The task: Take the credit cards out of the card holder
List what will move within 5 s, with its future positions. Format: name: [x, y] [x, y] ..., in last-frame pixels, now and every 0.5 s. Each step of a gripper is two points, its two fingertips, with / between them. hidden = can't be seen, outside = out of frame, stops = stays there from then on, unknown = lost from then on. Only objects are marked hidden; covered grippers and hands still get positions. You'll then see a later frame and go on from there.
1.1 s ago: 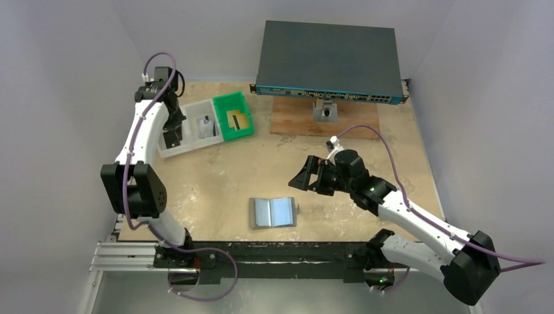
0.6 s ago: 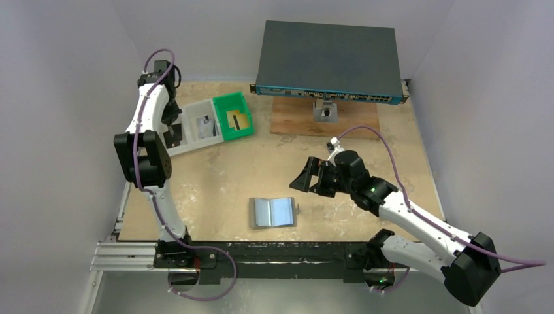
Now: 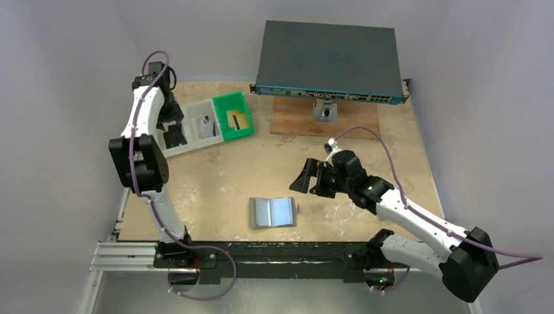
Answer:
robot's left gripper: [165, 129]/[177, 125] [204, 161]/[219, 156] [240, 204]/[254, 202] [247, 209]/[259, 207] [254, 212]/[263, 211] [261, 211]/[261, 211] [257, 207]/[258, 207] [259, 207]/[260, 207] [273, 208]/[283, 207] [277, 209]/[292, 206] [272, 205]/[288, 202]
robot's right gripper: [290, 187]/[310, 190] [291, 189]/[312, 192] [292, 194]/[312, 197] [290, 201]/[308, 202] [290, 201]/[304, 202] [294, 202]/[303, 203] [292, 207]/[302, 207] [295, 208]/[296, 208] [293, 208]/[294, 208] stops

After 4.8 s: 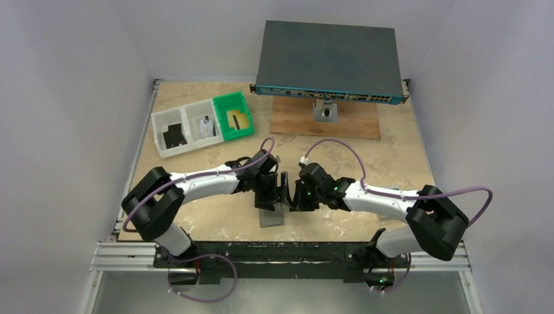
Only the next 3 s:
robot's left gripper: [275, 208]/[292, 205] [268, 202]/[275, 202] [262, 207]/[263, 207] [268, 210]/[268, 210] [268, 210]/[268, 210] [263, 205]/[265, 205] [252, 184]/[256, 184]
robot's right gripper: [291, 209]/[292, 209] [290, 208]/[291, 208] [289, 207]/[290, 207] [283, 205]/[286, 205] [272, 205]/[277, 205] [271, 205]/[276, 206] [265, 192]/[270, 193]

